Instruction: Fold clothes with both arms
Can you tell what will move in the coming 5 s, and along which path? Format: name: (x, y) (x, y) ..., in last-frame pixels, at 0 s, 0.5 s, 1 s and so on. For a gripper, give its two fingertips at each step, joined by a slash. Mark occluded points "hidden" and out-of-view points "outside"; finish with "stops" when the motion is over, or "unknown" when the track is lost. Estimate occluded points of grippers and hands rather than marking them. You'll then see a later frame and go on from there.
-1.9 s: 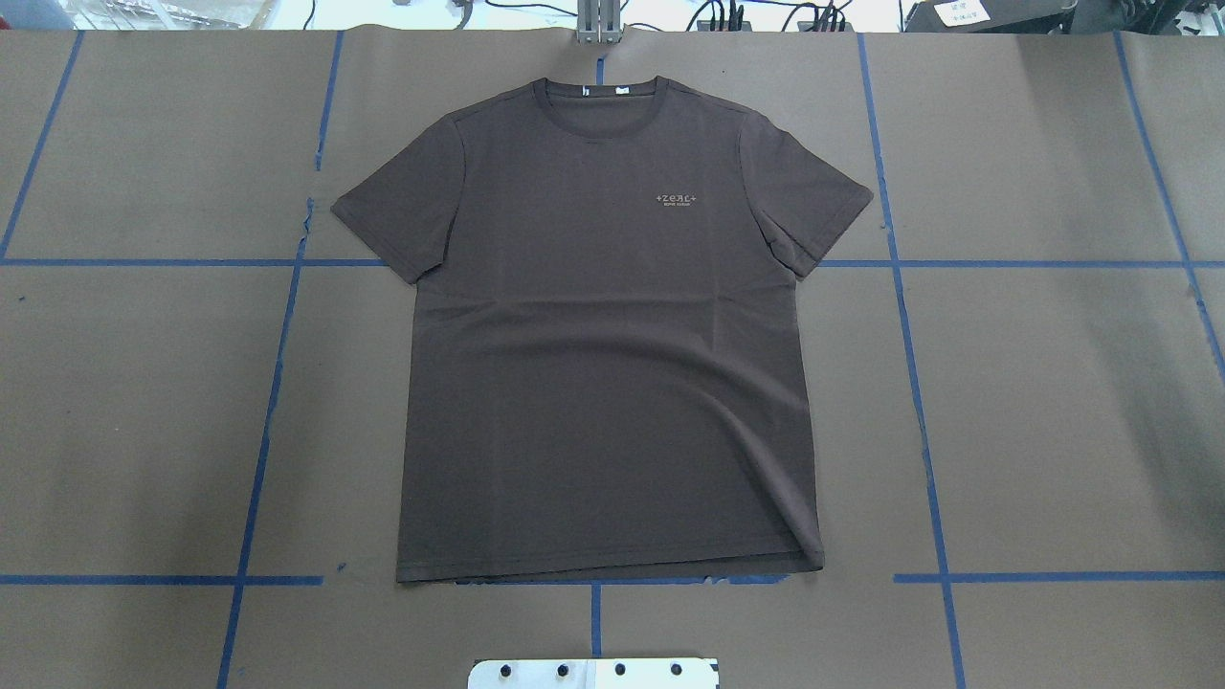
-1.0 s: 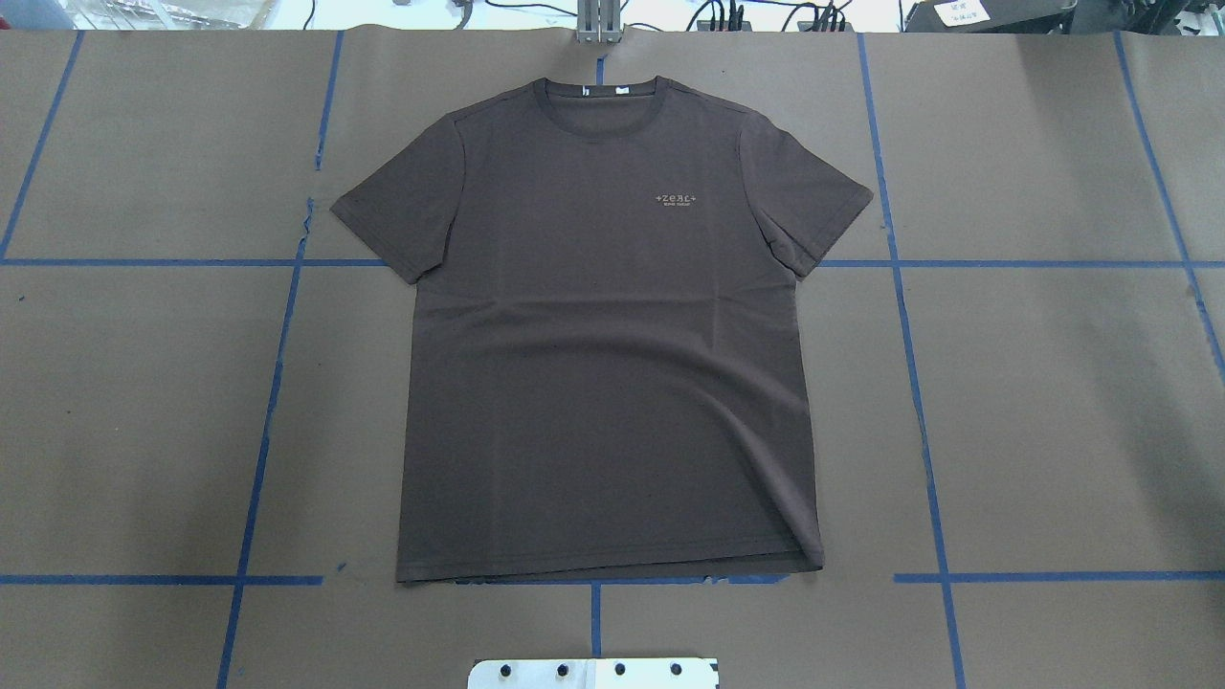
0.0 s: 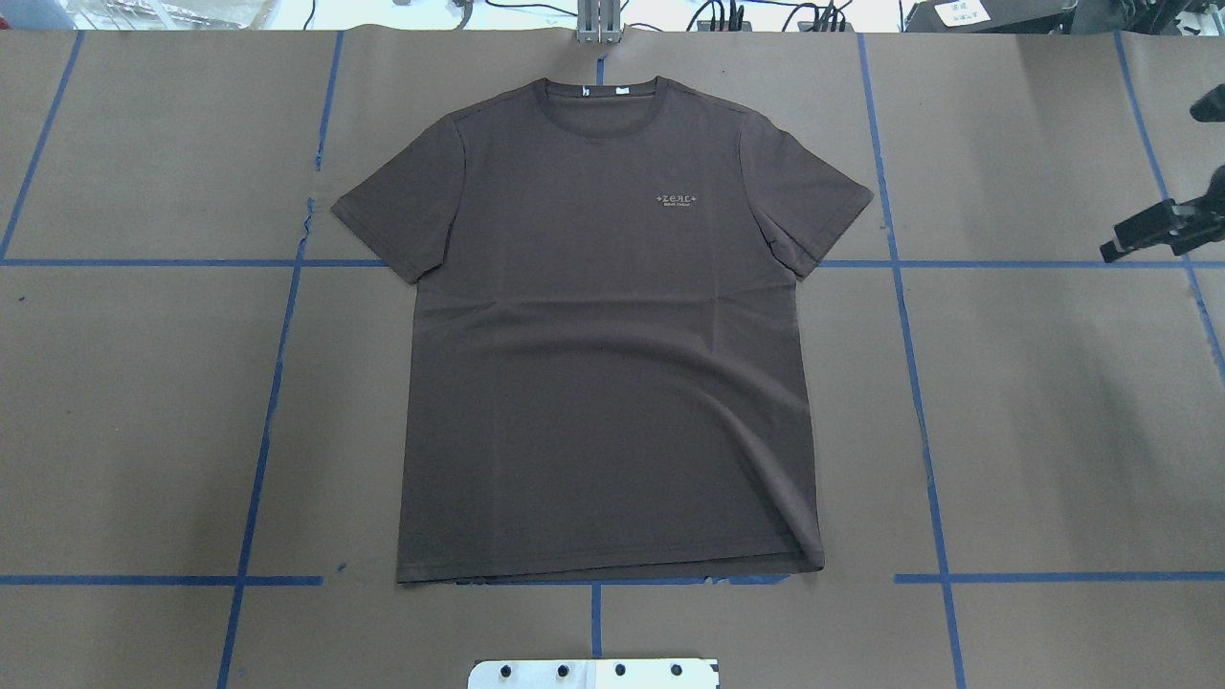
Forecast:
robot's left gripper: outside outside outside outside outside outside outside outside outside outside (151, 181)/(216, 179)
robot's right gripper: (1102, 253)/(1167, 247) (887, 194)/(954, 206) (835, 190)/(885, 206) (835, 177)/(876, 189) (840, 180)/(880, 192) (848, 186)/(886, 198) (862, 191)/(864, 191) (816, 171)/(817, 171) (728, 164)/(730, 165) (695, 150)/(728, 166) (724, 136)/(786, 165)

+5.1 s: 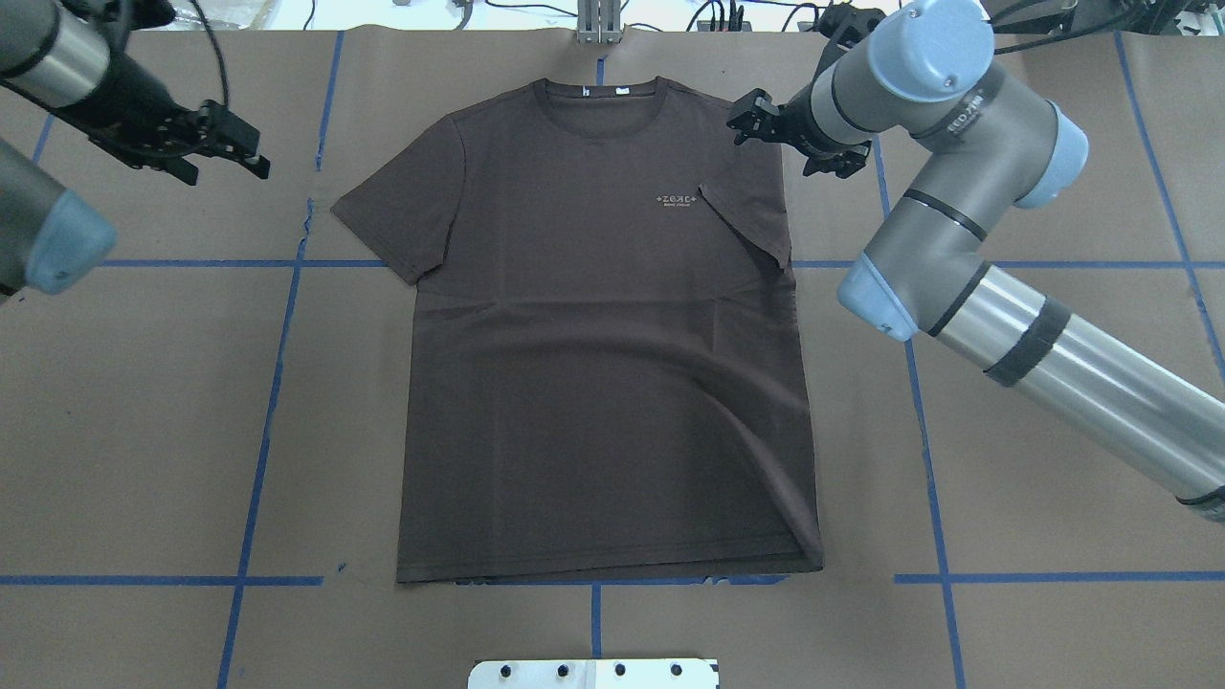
robot's left gripper: (198, 180)/(264, 175) (284, 177)/(344, 169) (317, 199)/(369, 193) (335, 209)/(362, 206) (362, 196)/(363, 196) (426, 180)/(427, 180) (481, 180)/(482, 179) (477, 182)/(491, 176) (466, 240)/(510, 218) (452, 263)/(497, 241) (451, 264)/(495, 243)
robot's right gripper: (742, 140)/(804, 168) (798, 144)/(862, 168) (803, 149)/(868, 174) (801, 149)/(865, 175) (799, 148)/(863, 176) (797, 154)/(860, 182) (802, 161)/(865, 189) (790, 170)/(851, 198) (803, 274)/(864, 304) (773, 425)/(836, 456) (756, 497)/(814, 526)

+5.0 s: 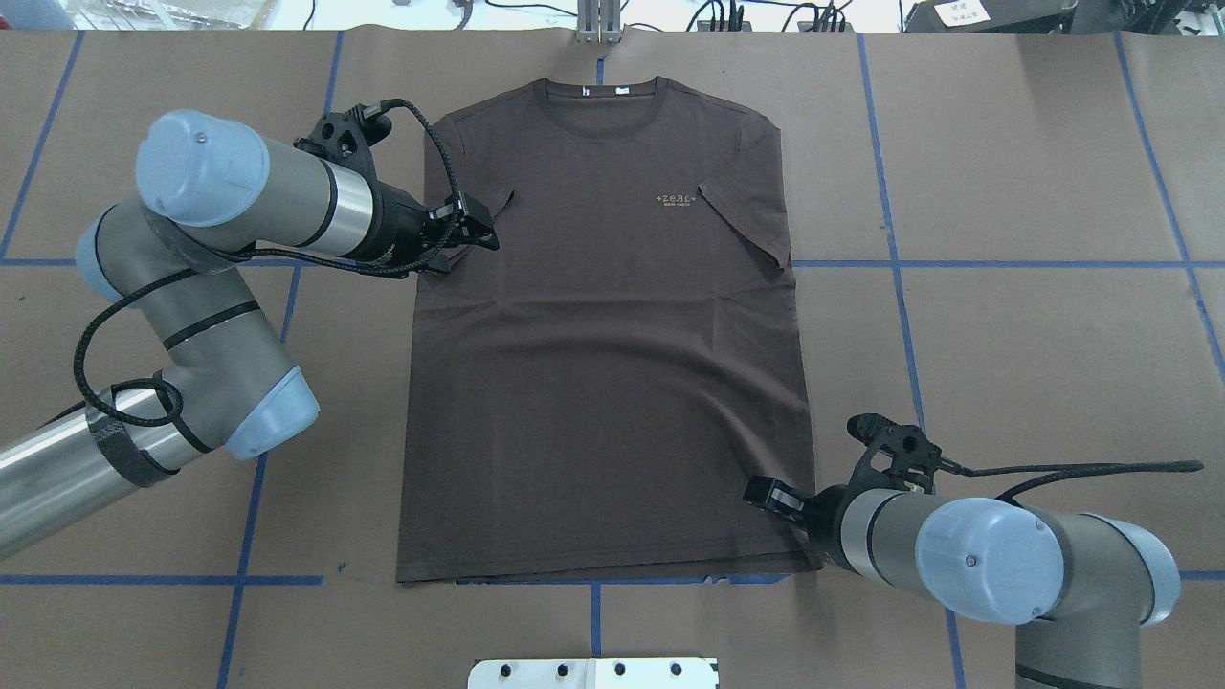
robot's left gripper: (451, 264)/(495, 243) (452, 265)/(497, 243) (452, 266)/(497, 244) (450, 266)/(495, 245) (451, 266)/(496, 245) (449, 270)/(494, 249) (424, 334)/(470, 312) (377, 469)/(426, 449) (389, 541)/(439, 523) (389, 570)/(435, 554) (392, 577)/(427, 565)
robot's right gripper: (756, 495)/(814, 525) (769, 510)/(822, 536) (773, 533)/(821, 555) (785, 541)/(830, 562) (795, 549)/(821, 560) (812, 554)/(814, 554) stops

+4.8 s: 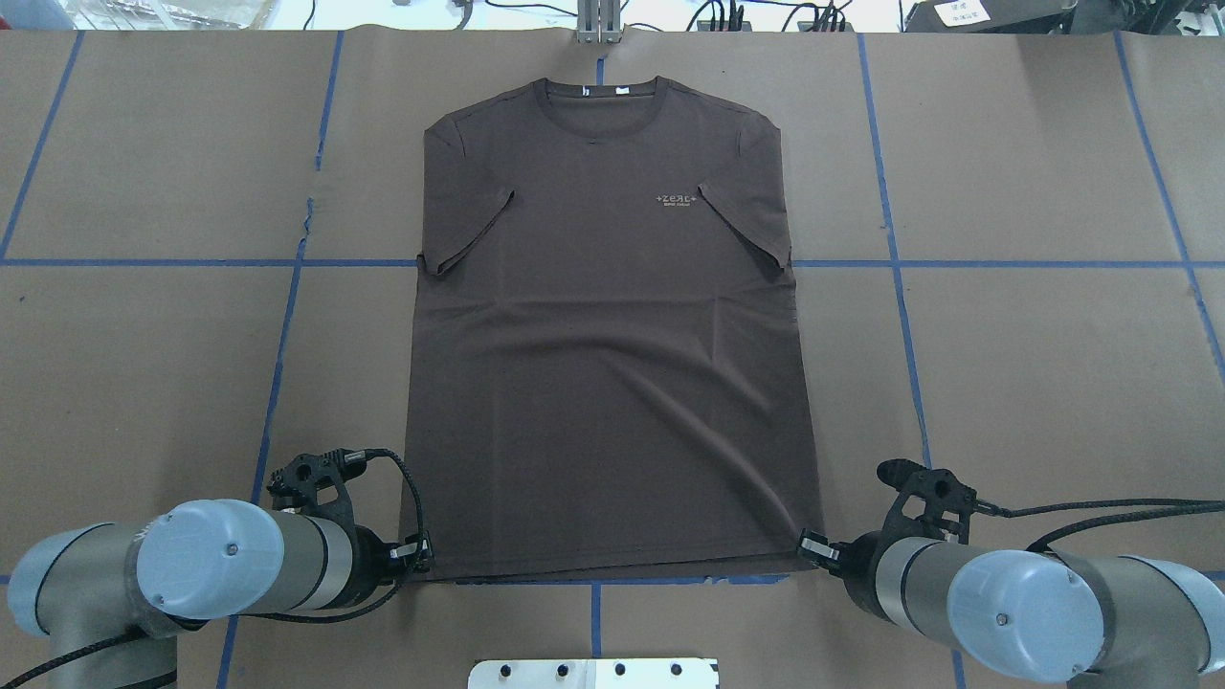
dark brown T-shirt: (605, 337) (605, 337) (607, 346) (609, 356) (608, 352) (602, 330) (596, 293) (592, 262) (593, 251) stops
robot's left gripper: (391, 575)/(429, 562) (396, 580)/(425, 570) (414, 573)/(415, 573) (406, 577)/(407, 576) (382, 590)/(383, 590) (371, 550)/(373, 549) (398, 320)/(400, 319) (374, 209)/(375, 208) (394, 184)/(395, 183) (400, 177)/(401, 177) (394, 177)/(416, 167)
robot's right gripper: (820, 555)/(821, 556) (820, 554)/(822, 555) (821, 554)/(823, 554) (839, 566)/(841, 566) (840, 577)/(841, 578) (833, 526)/(835, 527) (797, 345)/(798, 345) (796, 206)/(797, 206) (774, 174)/(775, 175) (779, 165)/(780, 166) (760, 149)/(787, 158)

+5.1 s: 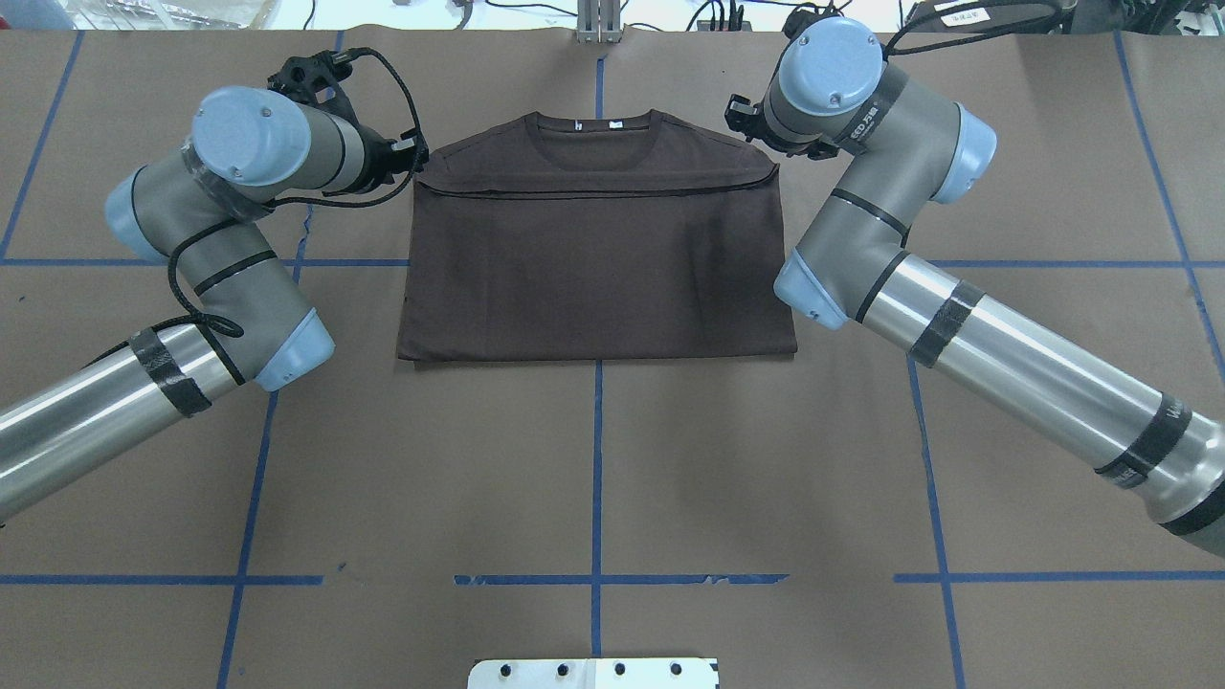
dark brown T-shirt: (597, 245) (597, 245) (597, 245) (597, 245) (604, 255) (651, 326) (691, 416) (702, 454) stops
robot's left gripper: (393, 177)/(418, 166) (387, 180)/(413, 169) (382, 184)/(408, 174) (382, 186)/(408, 175) (381, 187)/(407, 176) (390, 182)/(416, 171) (428, 193)/(454, 181) (441, 245)/(468, 228) (442, 363)/(473, 341) (449, 417)/(482, 396) (442, 423)/(476, 401)
robot's right gripper: (755, 141)/(789, 154) (764, 228)/(812, 248) (764, 308)/(814, 331) (770, 329)/(811, 350) (774, 351)/(776, 352) (809, 431)/(811, 432) (809, 618)/(816, 621) (783, 584)/(840, 610) (777, 383)/(844, 431) (782, 330)/(847, 376) (783, 331)/(847, 376)

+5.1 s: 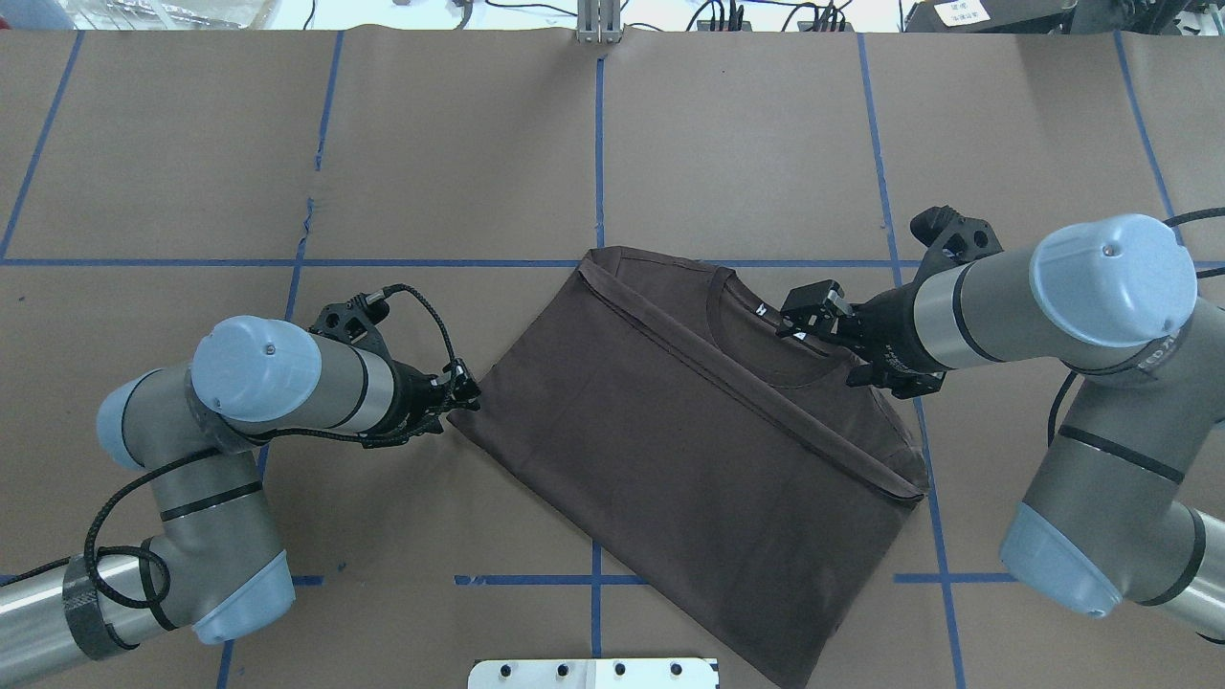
dark brown T-shirt: (702, 454) (702, 454) (685, 446) (644, 399) (596, 341) (574, 316) stops
robot's left gripper: (442, 425)/(475, 403) (445, 424)/(473, 407) (451, 403)/(452, 402) (417, 296)/(418, 295) (453, 157)/(454, 157) (453, 119)/(463, 115) (405, 153)/(439, 137) stops
robot's right gripper: (783, 331)/(847, 376) (784, 332)/(848, 377) (784, 332)/(848, 376) (780, 328)/(843, 373) (764, 318)/(827, 363) (711, 305)/(773, 348) (608, 367)/(674, 397) (603, 450)/(674, 454) (635, 483)/(707, 476) (701, 480)/(772, 466) (675, 462)/(748, 454)

